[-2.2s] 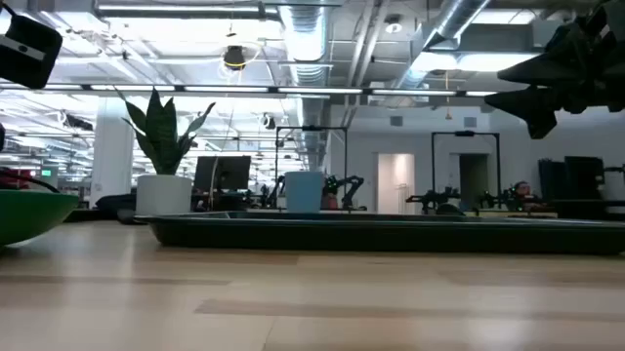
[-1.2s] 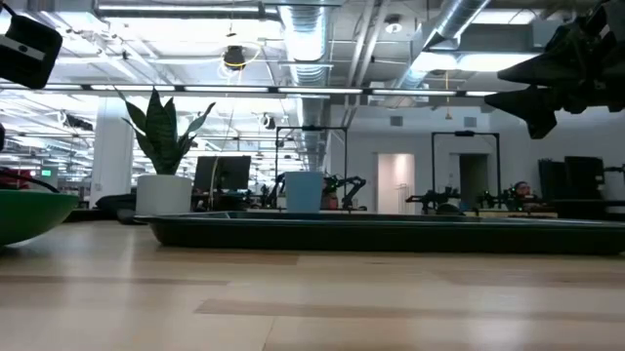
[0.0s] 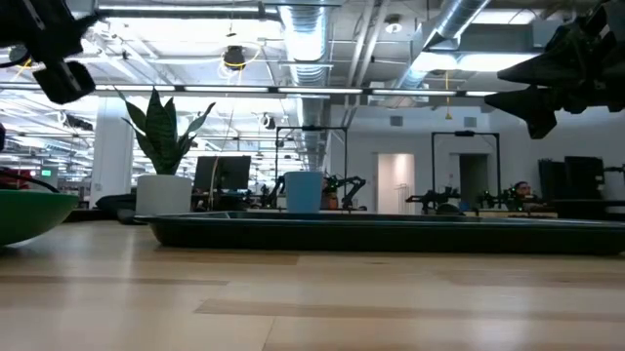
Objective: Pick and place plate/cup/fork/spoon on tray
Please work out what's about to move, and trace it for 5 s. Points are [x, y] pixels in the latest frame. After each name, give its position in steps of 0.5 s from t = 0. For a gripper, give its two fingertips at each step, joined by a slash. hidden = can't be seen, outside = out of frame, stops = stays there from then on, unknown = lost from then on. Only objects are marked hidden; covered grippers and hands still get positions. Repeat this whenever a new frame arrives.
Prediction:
green plate: [27, 215] [27, 215] [27, 215] [27, 215] [29, 216] [36, 218] [43, 220] [103, 194] [244, 127] [360, 123] [459, 163]
robot's left gripper: [111, 12]/outside [138, 73]/[138, 53] [150, 38]/[150, 19] outside [51, 131]/[40, 110] [21, 209]/[10, 204] outside outside [169, 65]/[169, 65] [257, 162]/[257, 162] [356, 168]/[356, 168]
robot's right gripper: [498, 77]/[485, 103] [497, 63]/[486, 101] [498, 65]/[489, 104] [496, 67]/[488, 106] [496, 70]/[488, 109] [495, 70]/[488, 109] [495, 70]/[488, 109] [495, 70]/[488, 109] [495, 70]/[488, 109] [496, 54]/[487, 93] [497, 26]/[489, 64]

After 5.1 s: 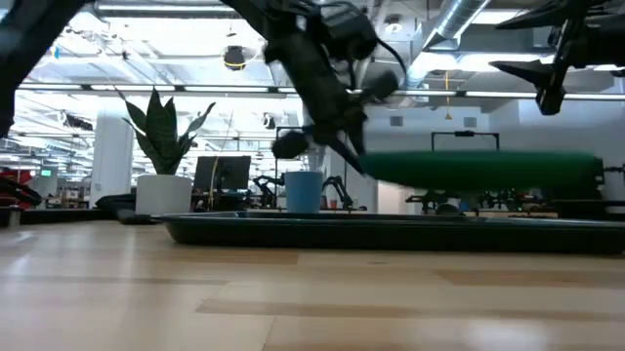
green plate: [478, 171] [497, 191] [485, 196] [484, 196] [483, 199] [483, 202] [486, 202] [489, 200] [485, 198] [477, 212] [477, 212]
robot's left gripper: [369, 176]/[369, 176] [367, 191]/[367, 191] [367, 191]/[368, 191] [367, 191]/[367, 191] [366, 192]/[371, 189] [365, 192]/[376, 187] [371, 190]/[393, 178] [368, 191]/[401, 172] [365, 191]/[402, 168] [348, 195]/[386, 176] [351, 194]/[388, 175]
robot's right gripper: [497, 26]/[489, 64] [496, 30]/[489, 68] [496, 34]/[488, 71] [496, 34]/[488, 70] [496, 33]/[489, 70] [496, 33]/[489, 70] [496, 35]/[489, 71] [495, 39]/[489, 75] stops

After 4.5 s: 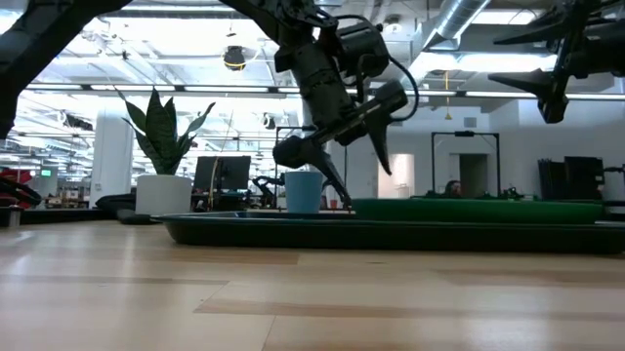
blue cup: [304, 194] [304, 194] [304, 194] [304, 194] [304, 194] [304, 194] [325, 178] [341, 177] [352, 190] [369, 188] [374, 190]
robot's left gripper: [348, 195]/[386, 176] [351, 194]/[388, 175] [306, 126]/[330, 119] [284, 152]/[302, 148] [288, 175]/[299, 174] [293, 177]/[294, 177] [309, 153]/[309, 153] [332, 149]/[332, 149] [337, 172]/[337, 172] [351, 168]/[351, 168] [353, 168]/[353, 168]
robot's right gripper: [495, 40]/[489, 76] [495, 43]/[489, 79] [495, 43]/[489, 79] [489, 56]/[489, 89] [489, 59]/[490, 91] stops

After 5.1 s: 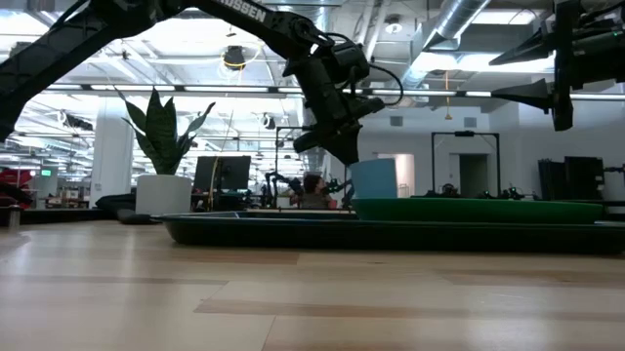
blue cup: [375, 190] [405, 173] [392, 190] [396, 189] [397, 191] stops
robot's left gripper: [356, 170]/[356, 170] [381, 156]/[381, 156] [374, 168]/[374, 168] [375, 175]/[375, 175] [373, 174]/[376, 174] [376, 172]/[383, 170] [369, 145]/[378, 142] [345, 55]/[345, 55] outside outside outside
robot's right gripper: [488, 62]/[490, 93] [488, 63]/[490, 94] [488, 63]/[490, 94] [488, 63]/[490, 93] [488, 63]/[490, 93] [488, 63]/[490, 94] [488, 63]/[490, 94] [492, 82]/[492, 114] outside outside outside

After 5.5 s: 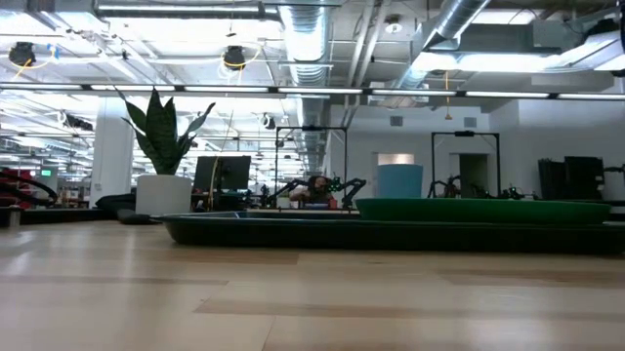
metal spoon with red handle: hidden hidden hidden hidden [508, 10] [320, 31] [249, 7] [239, 16] [227, 20] [238, 28] [223, 124]
robot's left gripper: outside outside outside outside outside [287, 33]/[291, 12] [289, 29]/[292, 6] [281, 36]/[283, 26] [288, 49]/[289, 44] [293, 67]/[293, 66] [252, 142]/[252, 142]
robot's right gripper: outside outside outside outside [567, 5]/[567, 5] [408, 35]/[408, 35] [320, 8]/[320, 9] [302, 16]/[302, 16] [303, 18]/[303, 18] [331, 19]/[331, 36] outside

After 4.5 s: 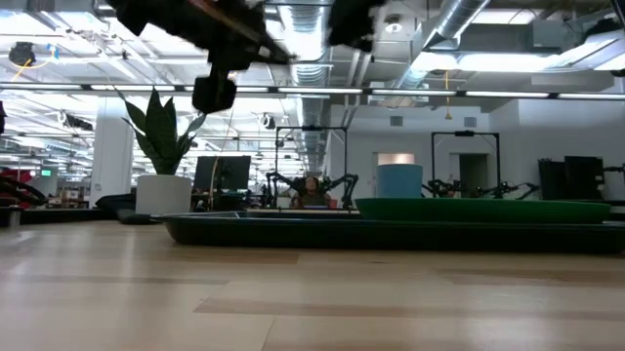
metal spoon with red handle: [238, 28] [223, 124] [230, 160] [237, 197] [243, 215] [246, 217] [250, 217] stops
robot's left gripper: [293, 67]/[293, 66] [252, 142]/[252, 142] [246, 167]/[246, 167] [263, 205]/[263, 205] [260, 222]/[261, 221] [255, 225]/[268, 216] [257, 224]/[273, 212] [240, 209]/[257, 198] [242, 132]/[255, 115] [235, 81]/[243, 62] [227, 101]/[237, 83]
robot's right gripper: [331, 19]/[331, 36] outside outside outside outside outside outside outside [565, 16]/[562, 34] outside outside

